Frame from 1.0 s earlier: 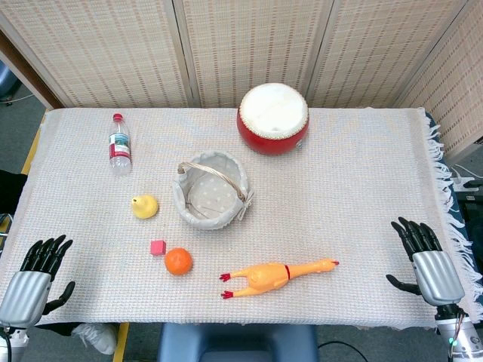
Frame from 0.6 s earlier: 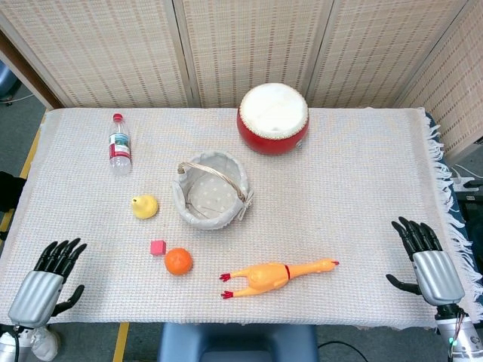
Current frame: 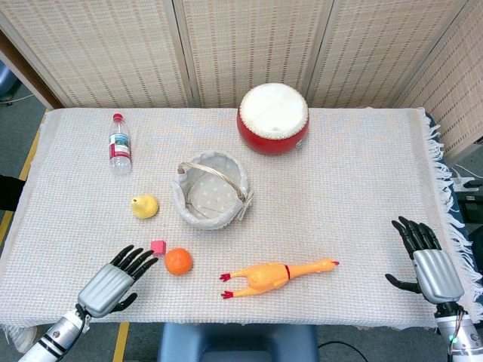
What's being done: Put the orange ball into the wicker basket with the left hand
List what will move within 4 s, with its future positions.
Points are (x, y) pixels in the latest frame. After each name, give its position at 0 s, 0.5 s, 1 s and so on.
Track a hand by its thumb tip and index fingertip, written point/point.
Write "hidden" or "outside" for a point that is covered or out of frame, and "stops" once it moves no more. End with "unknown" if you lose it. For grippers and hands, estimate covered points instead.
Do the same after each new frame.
orange ball: (178, 261) (178, 261) (178, 261) (178, 261) (174, 256) (182, 235) (203, 208) (214, 192) (214, 191)
left robot hand: (136, 294)/(158, 259) (157, 292)/(182, 261) (174, 285)/(198, 256) (171, 280)/(194, 250) (168, 270)/(185, 244) (177, 249)/(193, 220) (197, 222)/(214, 194) (203, 206)/(218, 175) (193, 204)/(208, 170)

